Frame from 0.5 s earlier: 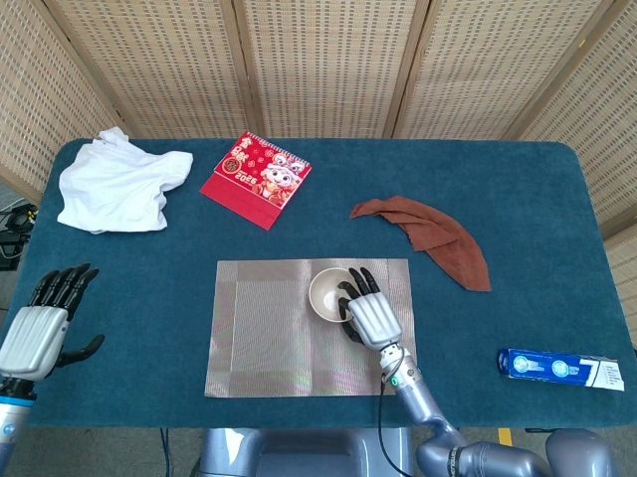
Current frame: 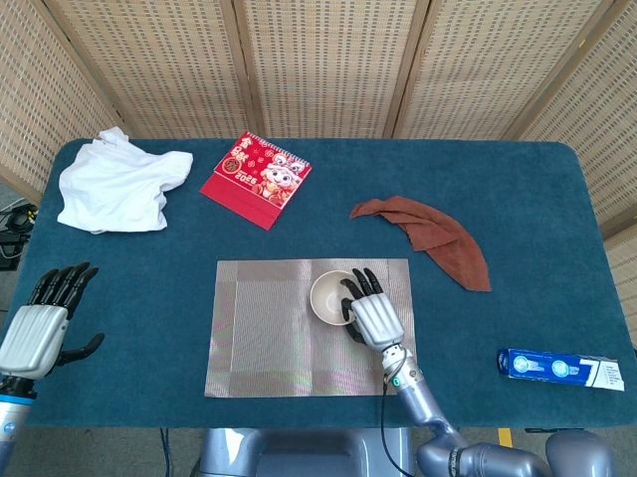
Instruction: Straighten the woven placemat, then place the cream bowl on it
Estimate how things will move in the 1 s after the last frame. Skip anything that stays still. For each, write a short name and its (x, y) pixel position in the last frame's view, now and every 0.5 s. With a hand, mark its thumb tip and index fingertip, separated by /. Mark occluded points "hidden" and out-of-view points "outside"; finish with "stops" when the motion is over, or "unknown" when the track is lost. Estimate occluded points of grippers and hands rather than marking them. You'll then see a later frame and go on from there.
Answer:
right hand: (344, 301)/(341, 282) (404, 318)/(395, 280) (499, 326)/(501, 270)

